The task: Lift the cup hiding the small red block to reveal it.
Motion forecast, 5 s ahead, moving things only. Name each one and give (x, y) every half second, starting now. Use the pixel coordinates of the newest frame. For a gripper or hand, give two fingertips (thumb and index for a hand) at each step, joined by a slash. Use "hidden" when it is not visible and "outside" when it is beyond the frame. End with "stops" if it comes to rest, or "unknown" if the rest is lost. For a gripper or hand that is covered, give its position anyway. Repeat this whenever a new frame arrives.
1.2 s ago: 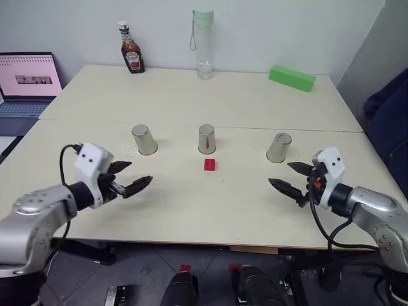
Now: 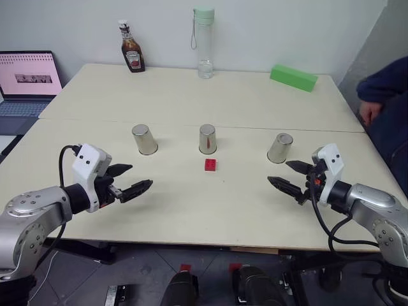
steel cup: (207, 139) (207, 139) (206, 140) (209, 152) (253, 142) hidden (277, 147) (277, 147) (277, 147) (278, 145) (283, 147)
steel cup: (280, 148) (280, 148) (280, 148) (280, 148) (229, 148) (206, 145) stops
left gripper: (133, 166)/(153, 181) (133, 165)/(153, 180) (133, 165)/(153, 180) (133, 165)/(153, 180) (133, 166)/(152, 181) (132, 165)/(152, 181) (135, 164)/(155, 180) (170, 162)/(185, 183) (199, 160)/(212, 185) (206, 159)/(219, 184) (207, 159)/(219, 184)
right gripper: (286, 163)/(267, 177) (285, 163)/(267, 177) (285, 163)/(267, 177) (284, 163)/(266, 177) (285, 163)/(267, 176) (283, 163)/(265, 177) (292, 158)/(272, 171) (294, 158)/(273, 167) (293, 153)/(272, 160) (289, 143)/(271, 148) (291, 142)/(272, 146)
hand on the left: (372, 122)/(366, 125) (311, 130)/(300, 131) (230, 146)/(213, 143) (219, 161)/(198, 161) (261, 149)/(241, 148) (282, 152)/(263, 149) (285, 157)/(264, 154) (340, 140)/(324, 139) (381, 126)/(369, 127) outside outside
hand on the right: outside outside outside (316, 152)/(307, 164) (238, 150)/(223, 158) (215, 148)/(199, 155) (255, 122)/(236, 135) outside outside outside outside

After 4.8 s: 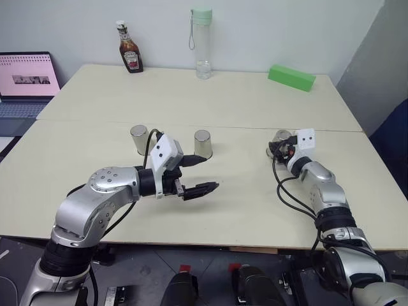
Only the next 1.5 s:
steel cup: (279, 145) (289, 151) (299, 156) (307, 161)
right gripper: (288, 140)/(269, 143) (297, 146)/(278, 150) (306, 153)/(286, 157) (321, 160)/(298, 166)

